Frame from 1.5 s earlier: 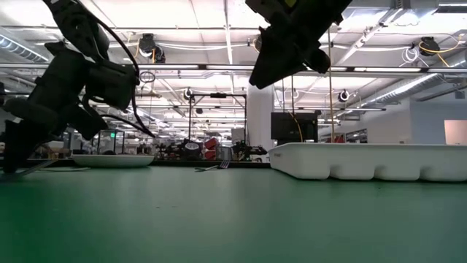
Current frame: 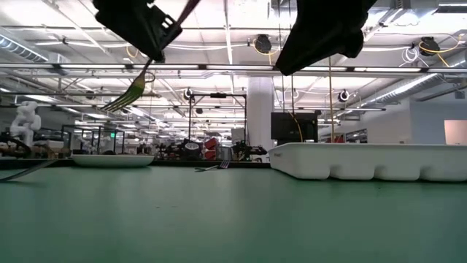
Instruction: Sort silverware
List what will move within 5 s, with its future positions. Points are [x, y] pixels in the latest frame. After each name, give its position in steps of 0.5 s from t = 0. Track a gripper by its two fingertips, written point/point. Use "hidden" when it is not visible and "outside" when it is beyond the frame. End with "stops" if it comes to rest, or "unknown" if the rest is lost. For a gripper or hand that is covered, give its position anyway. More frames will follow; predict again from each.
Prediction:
iridescent metal fork: [155, 56] [177, 50] [199, 45] [218, 42] [225, 48] [236, 41] [242, 47] [282, 72] [332, 90] [327, 112] [322, 119]
robot's left gripper: [158, 59]/[156, 58] [152, 57]/[150, 58] [193, 57]/[191, 59] [218, 45]/[217, 47] [223, 52]/[222, 54] [235, 43]/[234, 46] [235, 43]/[234, 46] [198, 38]/[191, 52] [151, 8]/[147, 9] outside outside
robot's right gripper: [279, 68]/[283, 72] [258, 46]/[264, 53] [246, 37]/[253, 47] [235, 41]/[242, 51] [226, 31]/[242, 55] [228, 37]/[241, 56] [237, 52]/[238, 53] [281, 78]/[281, 78] [331, 99]/[331, 99] [321, 118]/[321, 118] [317, 123]/[317, 123]

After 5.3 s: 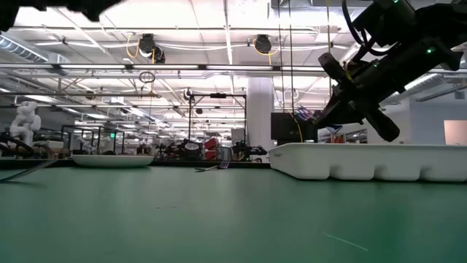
robot's left gripper: outside outside stops
robot's right gripper: [314, 126]/[314, 126] [315, 141]/[315, 141] [322, 152]/[322, 152] [321, 153]/[325, 156] [313, 125]/[318, 130] [279, 58]/[283, 63] [240, 85]/[244, 90] [220, 141]/[225, 143] [209, 145]/[214, 146] [205, 151]/[211, 152] [203, 148]/[208, 149]

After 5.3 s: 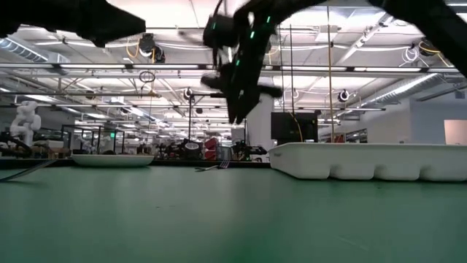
iridescent metal fork: [213, 167] [213, 167] [213, 167] [213, 167] [212, 166] [210, 166] [214, 154] [237, 97] [239, 43] [210, 22] [205, 7]
robot's left gripper: [145, 26]/[144, 21] [161, 72]/[163, 68] [193, 120]/[199, 117] [208, 150]/[214, 151] [210, 165]/[217, 164] [207, 166]/[211, 166] [209, 163]/[210, 163] [240, 89]/[240, 89] [244, 38]/[244, 38] outside outside
robot's right gripper: [231, 124]/[236, 125] [269, 56]/[274, 57] [305, 65]/[310, 67] [305, 66]/[309, 67] [320, 68]/[324, 68] [320, 60]/[324, 61] [325, 59]/[329, 60] [334, 48]/[338, 50] [313, 25]/[317, 29] [283, 43]/[288, 46] [252, 67]/[257, 68]

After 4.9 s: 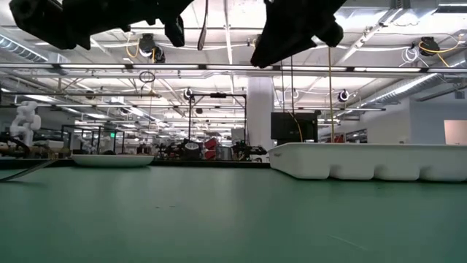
iridescent metal fork: [206, 9] [202, 2] [200, 3] [206, 8] [212, 13] [239, 30] [298, 64] [321, 110] [326, 139] [323, 144] [321, 144]
robot's right gripper: [255, 63]/[260, 64] [241, 72]/[246, 74] [209, 0]/[222, 6] [205, 1]/[221, 10] [201, 2]/[216, 10] [209, 7]/[209, 7] [291, 50]/[291, 50] [316, 121]/[316, 121] [320, 150]/[320, 150] [322, 158]/[322, 158] [318, 154]/[319, 155]

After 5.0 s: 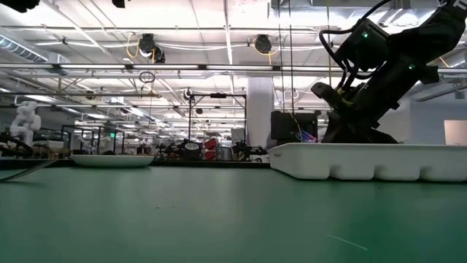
robot's left gripper: outside outside outside outside outside outside [139, 20]/[126, 8] [111, 10]/outside [66, 76]/[45, 62] outside outside
robot's right gripper: [318, 154]/[319, 155] [316, 152]/[321, 156] [320, 156]/[324, 159] [311, 119]/[315, 121] [293, 76]/[296, 79] [253, 65]/[256, 70] [224, 33]/[227, 39] [213, 21]/[216, 27] stops

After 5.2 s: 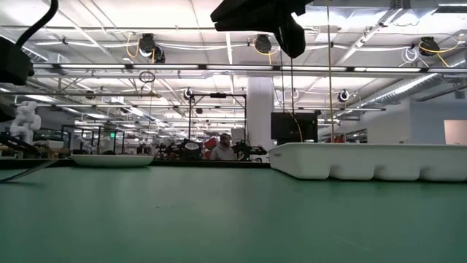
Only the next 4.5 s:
iridescent metal fork: [16, 174] [16, 174] [31, 144] [146, 63] [213, 31] [222, 22] [222, 15] [222, 7] [230, 9] [235, 9]
robot's left gripper: outside outside outside [154, 60]/[154, 60] [224, 8]/[224, 8] [231, 0]/outside outside outside outside outside
robot's right gripper: [214, 19]/[217, 25] [212, 16]/[215, 21] [212, 14]/[215, 20] [245, 5]/[248, 12] [294, 29]/[297, 33] [292, 25]/[295, 30] outside outside/[296, 0] outside outside/[251, 9]

